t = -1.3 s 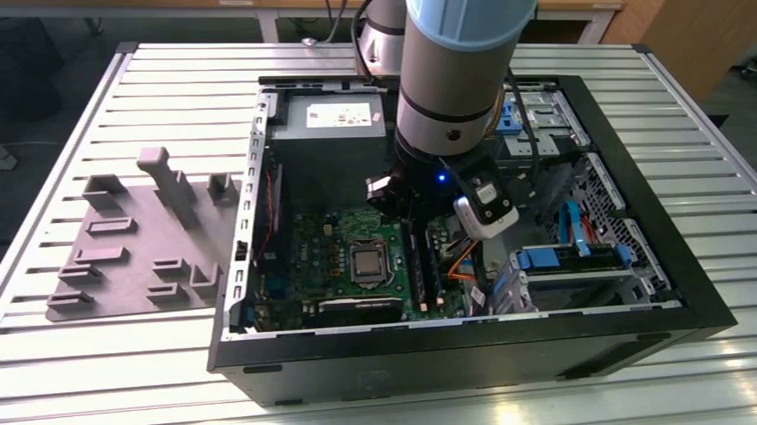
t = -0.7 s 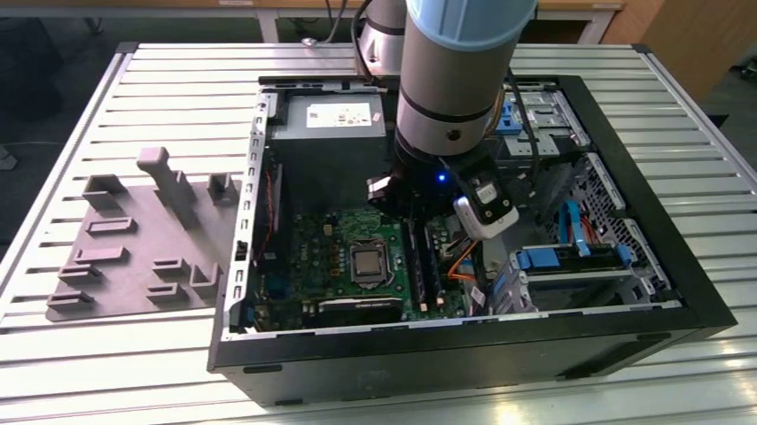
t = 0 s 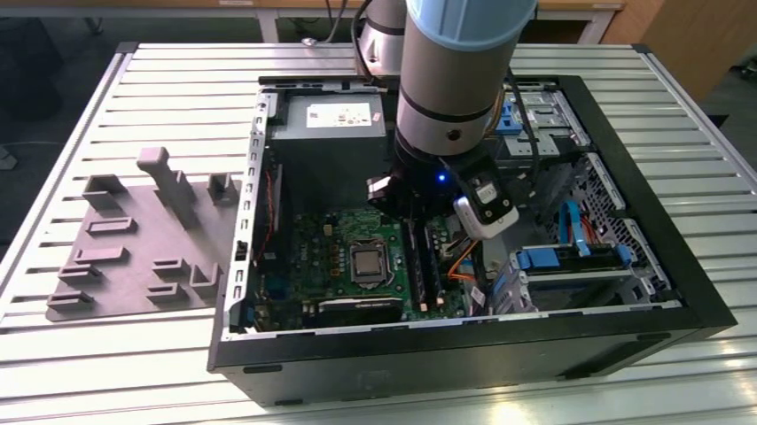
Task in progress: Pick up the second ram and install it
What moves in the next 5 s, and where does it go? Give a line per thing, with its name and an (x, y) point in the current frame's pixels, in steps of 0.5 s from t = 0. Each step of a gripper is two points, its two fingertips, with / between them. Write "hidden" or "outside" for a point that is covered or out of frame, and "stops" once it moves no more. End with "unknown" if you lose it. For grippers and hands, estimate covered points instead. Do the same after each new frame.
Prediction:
gripper: (419, 232)/(419, 232) (419, 231)/(419, 231) (419, 229)/(418, 229) (418, 227)/(418, 227) (418, 225)/(417, 225) (418, 223)/(417, 223) (417, 221)/(417, 221) (417, 219)/(416, 219) stops

